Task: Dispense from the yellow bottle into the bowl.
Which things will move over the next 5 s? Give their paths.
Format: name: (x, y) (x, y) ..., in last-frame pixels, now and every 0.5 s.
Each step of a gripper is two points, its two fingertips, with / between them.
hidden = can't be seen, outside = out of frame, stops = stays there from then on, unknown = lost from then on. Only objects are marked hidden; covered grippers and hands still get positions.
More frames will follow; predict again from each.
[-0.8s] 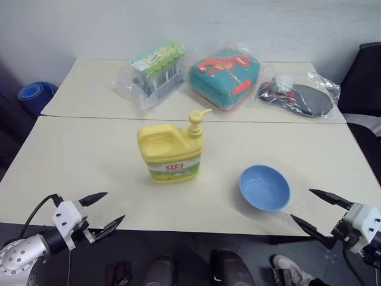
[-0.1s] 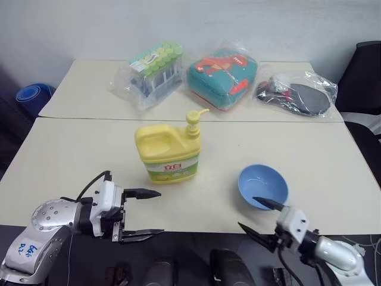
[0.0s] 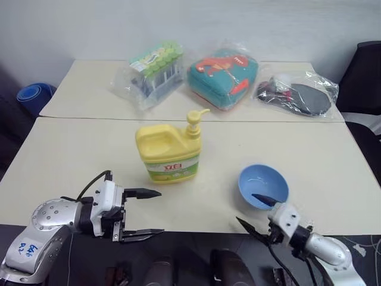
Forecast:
blue bowl: (264, 188) (265, 181) (267, 177) (267, 177) (265, 167) (240, 122) (228, 109) (225, 109) (223, 110) (224, 110) (232, 116)
yellow pump bottle: (171, 151) (171, 151) (171, 151) (171, 151) (171, 151) (174, 150) (174, 150) (174, 150) (174, 150) (184, 142) (190, 138)
left gripper: (162, 194)/(165, 230) (161, 187)/(166, 223) (161, 184)/(167, 219) (162, 181)/(169, 216) (161, 168)/(168, 202) (182, 100)/(187, 116) (203, 98)/(206, 103) (211, 105)/(212, 108) (211, 107)/(211, 110) (202, 122)/(203, 125) (194, 127)/(195, 130)
right gripper: (251, 194)/(236, 216) (247, 187)/(234, 206) (248, 183)/(234, 201) (250, 184)/(241, 196) (250, 178)/(245, 182) (234, 138)/(230, 145) (225, 124)/(221, 132) (221, 123)/(217, 132) (219, 124)/(215, 133) (220, 124)/(216, 133) (228, 130)/(224, 139)

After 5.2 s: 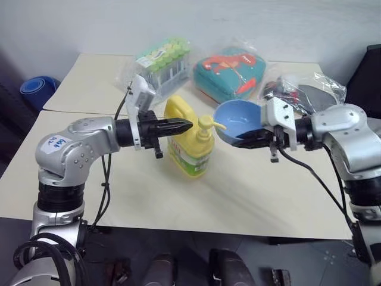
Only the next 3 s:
blue bowl: (239, 123) (242, 130) (242, 136) (240, 135) (239, 135) (255, 141) (271, 147)
left gripper: (192, 123)/(193, 125) (210, 91)/(217, 107) (215, 110)/(217, 113) (216, 112)/(217, 115) (215, 114)/(216, 117) (188, 113)/(189, 116) (160, 111)/(162, 114)
right gripper: (236, 136)/(232, 145) (236, 148)/(232, 158) (236, 152)/(231, 161) (234, 151)/(229, 160) (233, 151)/(227, 160) (248, 154)/(243, 162) (264, 158)/(258, 164)

